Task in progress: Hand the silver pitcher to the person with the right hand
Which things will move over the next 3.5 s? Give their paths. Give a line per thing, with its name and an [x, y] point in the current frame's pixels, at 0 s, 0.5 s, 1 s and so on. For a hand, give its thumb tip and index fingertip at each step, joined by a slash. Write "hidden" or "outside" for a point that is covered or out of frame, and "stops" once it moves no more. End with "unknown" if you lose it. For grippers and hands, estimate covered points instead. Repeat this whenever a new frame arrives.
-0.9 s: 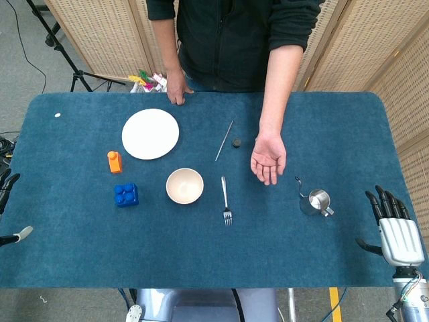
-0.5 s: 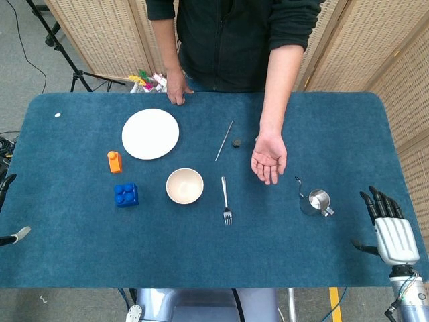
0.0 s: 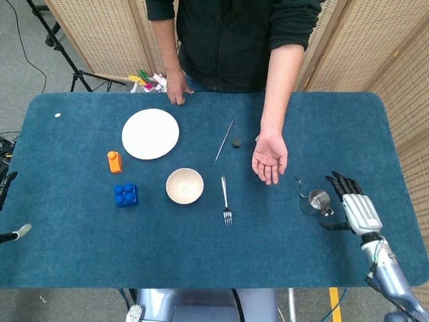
silver pitcher: [316, 202] [316, 202] [325, 200] [334, 191] [314, 175] [280, 164] [269, 165] [267, 166]
left robot hand: [30, 225]/[17, 173] [32, 224]/[20, 173] [34, 224]/[21, 172] [34, 225]/[22, 172] [35, 224]/[23, 172] stops
right robot hand: [322, 225]/[326, 177] [316, 216]/[320, 184] [321, 212]/[325, 186] [329, 205]/[335, 178] [314, 192]/[319, 161] [280, 180]/[280, 149] [269, 180]/[269, 150] [276, 180]/[276, 127]

